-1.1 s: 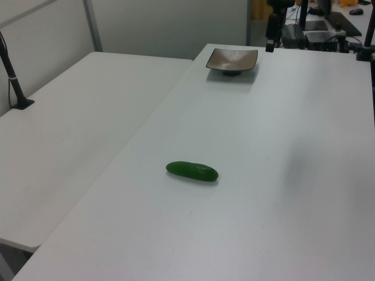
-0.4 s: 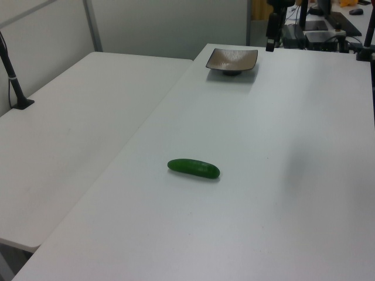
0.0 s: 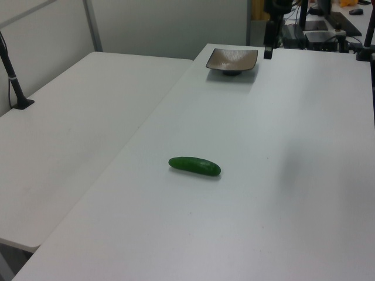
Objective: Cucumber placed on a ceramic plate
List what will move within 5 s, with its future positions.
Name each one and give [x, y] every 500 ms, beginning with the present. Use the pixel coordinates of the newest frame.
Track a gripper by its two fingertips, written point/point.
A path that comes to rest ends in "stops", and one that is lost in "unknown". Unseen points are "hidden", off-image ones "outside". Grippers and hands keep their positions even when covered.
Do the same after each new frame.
green cucumber: [195, 166] [194, 168] [193, 169] [194, 167] [194, 168] [194, 167] [194, 167] [194, 167] [193, 165] [190, 137] [205, 91]
gripper: [272, 50]/[267, 60] [254, 68]/[248, 78] [235, 73]/[226, 84] [215, 99]/[204, 111] [208, 129]/[198, 144] [204, 148]/[194, 165] [203, 158]/[193, 175] [201, 165]/[195, 177] [200, 167]/[195, 175] [194, 140]/[188, 147] [210, 96]/[204, 102]

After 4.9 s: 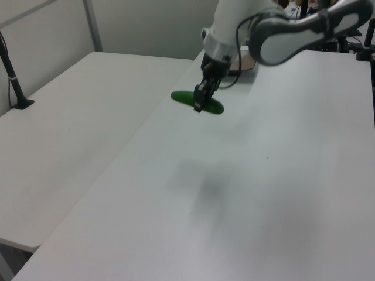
green cucumber: [197, 101] [225, 67] [243, 50] [251, 41] [238, 36] [232, 37] [233, 46] [233, 52] [232, 56] [231, 61] [232, 60]
gripper: [203, 106]/[197, 112] [231, 70]/[226, 75] [248, 55]/[246, 59] [255, 44]/[254, 49] [243, 39]/[240, 44] [235, 38]/[232, 44] [237, 44]/[234, 51] [236, 53]/[233, 60] [237, 51]/[232, 62] [238, 43]/[232, 57] [243, 25]/[237, 40]

